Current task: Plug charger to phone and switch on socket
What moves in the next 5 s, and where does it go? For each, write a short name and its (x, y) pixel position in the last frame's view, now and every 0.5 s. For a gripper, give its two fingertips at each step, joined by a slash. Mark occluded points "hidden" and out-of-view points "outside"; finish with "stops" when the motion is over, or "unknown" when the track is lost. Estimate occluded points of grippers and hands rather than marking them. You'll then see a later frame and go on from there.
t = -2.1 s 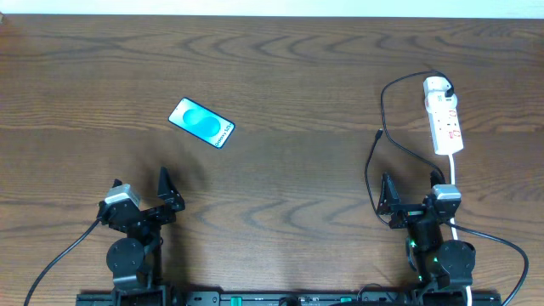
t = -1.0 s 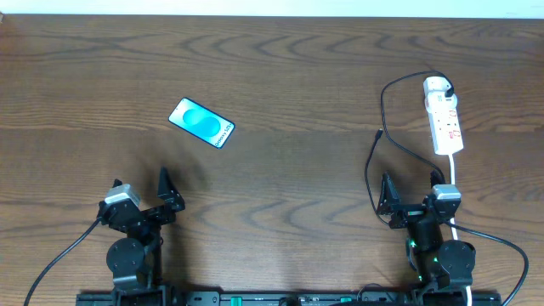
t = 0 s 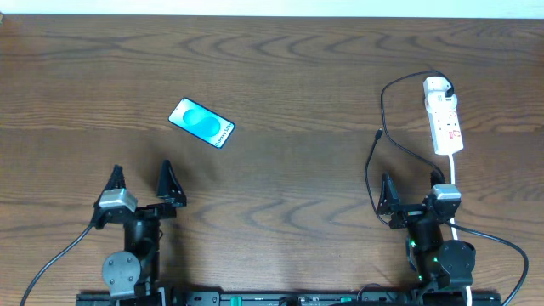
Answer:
robot's left gripper: (121, 168)/(164, 161) (120, 166)/(161, 159) (108, 142)/(151, 131) (100, 110)/(144, 91) (104, 88)/(148, 67) (121, 106)/(159, 82) (131, 83)/(165, 50) (155, 76)/(186, 41) (167, 85)/(192, 50) (173, 85)/(196, 50) (175, 91)/(197, 55)

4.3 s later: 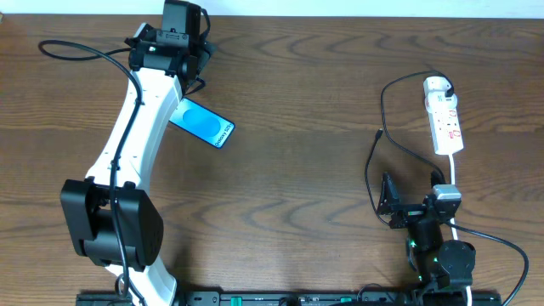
blue-screen smartphone: (201, 122) (201, 122) (201, 122) (201, 122) (201, 122) (201, 122) (201, 122) (202, 123) (202, 128) (205, 135) (222, 140)
robot's left gripper: (170, 85)/(195, 50) (175, 85)/(198, 49) (181, 107)/(203, 73) (190, 124)/(210, 94) (191, 129)/(211, 99) (186, 129)/(207, 101) (189, 135)/(211, 109) (191, 135)/(209, 113) (191, 135)/(210, 117) (191, 140)/(213, 125) (210, 149)/(233, 133)

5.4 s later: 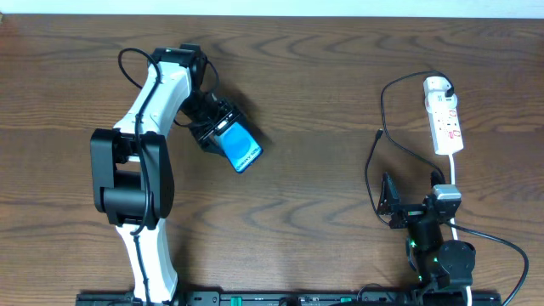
blue-screen smartphone: (234, 143) (262, 146) (272, 148) stops
robot's left gripper: (228, 152)/(249, 133) (257, 153)/(277, 132) (268, 156)/(287, 134) stops
robot's right gripper: (387, 175)/(431, 173) (387, 175)/(431, 173) (387, 175)/(431, 173) (387, 175)/(431, 173) (387, 173)/(423, 175) (388, 172)/(417, 176) (379, 175)/(404, 178) (368, 133)/(392, 142) (337, 112)/(350, 120) (301, 136)/(323, 155) (274, 142)/(299, 157)

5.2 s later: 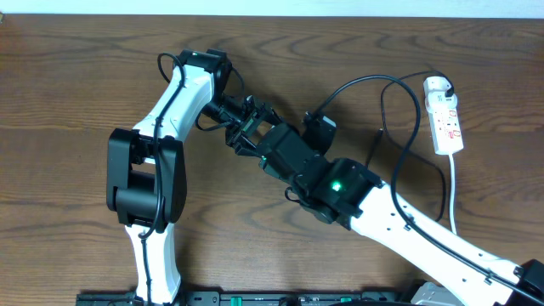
robot's left gripper: (269, 154)/(288, 133) (269, 154)/(288, 133) (269, 154)/(288, 133) (269, 154)/(288, 133) (269, 155)/(288, 133) (268, 155)/(287, 133) (269, 154)/(287, 133) (258, 147)/(281, 120) (188, 117)/(204, 88) (164, 144)/(198, 153) (173, 164)/(205, 163)
robot's right gripper: (271, 146)/(296, 159) (272, 148)/(291, 158) (272, 150)/(286, 157) (271, 149)/(283, 155) (272, 149)/(283, 154) (275, 150)/(281, 153) (277, 153)/(277, 153) (284, 150)/(284, 150) (340, 140)/(340, 140) (315, 121)/(315, 121) (330, 126)/(330, 126)

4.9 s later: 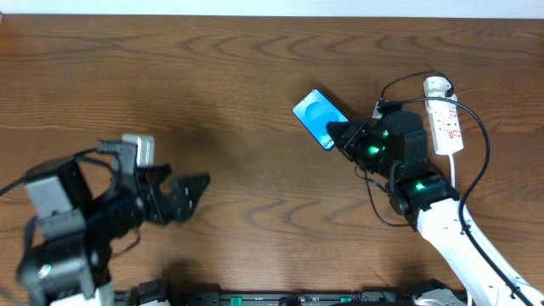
blue-screen smartphone: (321, 120) (316, 121) (300, 125) (281, 128) (280, 128) (275, 126) (269, 122) (264, 123) (262, 137) (262, 150) (271, 146)
robot's left gripper: (170, 169)/(206, 178) (211, 165)/(221, 139) (255, 147)/(259, 119) (259, 135)/(259, 108) (268, 127)/(266, 106) (271, 120)/(270, 110) (273, 116)/(272, 110) (273, 115)/(272, 114) (269, 135)/(269, 134) (266, 149)/(267, 148) (275, 143)/(275, 142)
robot's right gripper: (330, 126)/(330, 126) (326, 127)/(326, 127) (321, 129)/(321, 129) (293, 135)/(293, 135) (286, 136)/(286, 136) (287, 132)/(287, 132) (275, 130)/(275, 130) (273, 129)/(274, 134) (285, 141)/(294, 152) (306, 142)/(346, 144) (353, 129)/(398, 130)

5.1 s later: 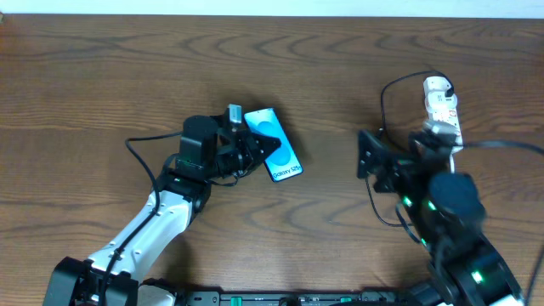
blue-screen smartphone: (274, 144) (286, 128) (289, 139) (292, 142) (293, 144) (293, 145) (293, 145) (293, 145) (293, 145) (293, 142) (292, 131)
black charger cable: (405, 151) (405, 151) (405, 151) (405, 151) (405, 151) (405, 151) (405, 151) (404, 152) (403, 153) (399, 156) (391, 162)
robot's left gripper: (279, 142)/(280, 142) (293, 127)/(293, 126) (296, 139)/(297, 139) (298, 142)/(298, 141) (299, 144)/(300, 144) (300, 145)/(300, 144) (300, 145)/(300, 144) (300, 145)/(300, 144) (300, 145)/(300, 144) (298, 143)/(298, 142) (292, 123)/(292, 123)
robot's right gripper: (364, 133)/(410, 135) (372, 154)/(418, 155) (362, 149)/(401, 159) (372, 141)/(394, 149) (364, 143)/(381, 148) (365, 145)/(383, 151) (366, 143)/(381, 148) (368, 148)/(376, 151) (370, 152)/(370, 152) (358, 141)/(358, 141) (354, 142)/(354, 142)

